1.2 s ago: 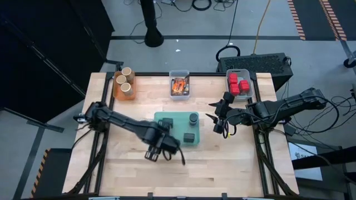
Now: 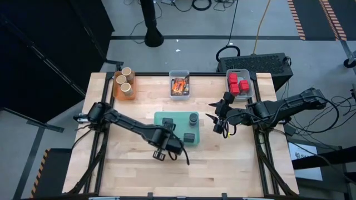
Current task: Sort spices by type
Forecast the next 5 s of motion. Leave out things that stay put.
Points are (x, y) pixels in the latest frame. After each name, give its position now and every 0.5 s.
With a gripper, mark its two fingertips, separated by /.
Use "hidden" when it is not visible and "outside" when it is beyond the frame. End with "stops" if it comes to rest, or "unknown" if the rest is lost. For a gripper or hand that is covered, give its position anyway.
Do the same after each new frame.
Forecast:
robot's left gripper: (168, 140)/(168, 140) (169, 141)/(169, 141) (171, 136)/(171, 136) (166, 144)/(166, 144) (154, 141)/(154, 141) (145, 118)/(145, 118) (144, 117)/(144, 117) (144, 117)/(144, 117) (144, 117)/(144, 117) (144, 117)/(144, 117) (152, 127)/(152, 127)
robot's right gripper: (206, 113)/(209, 105) (206, 113)/(209, 105) (206, 113)/(209, 105) (205, 115)/(208, 107) (201, 119)/(203, 110) (184, 130)/(184, 129) (174, 134)/(174, 134) (174, 129)/(174, 129) (174, 132)/(174, 132) stops

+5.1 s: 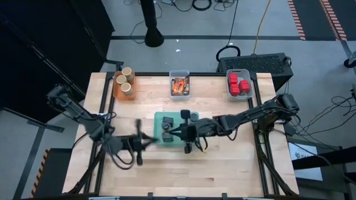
robot's left gripper: (159, 137)/(159, 137) (153, 121)/(153, 122) (133, 107)/(133, 108) (131, 109)/(131, 110) (138, 113)/(138, 114) stops
robot's right gripper: (169, 133)/(169, 133) (176, 118)/(176, 118) (203, 107)/(203, 107) (224, 109)/(224, 109) (228, 114)/(228, 114) stops

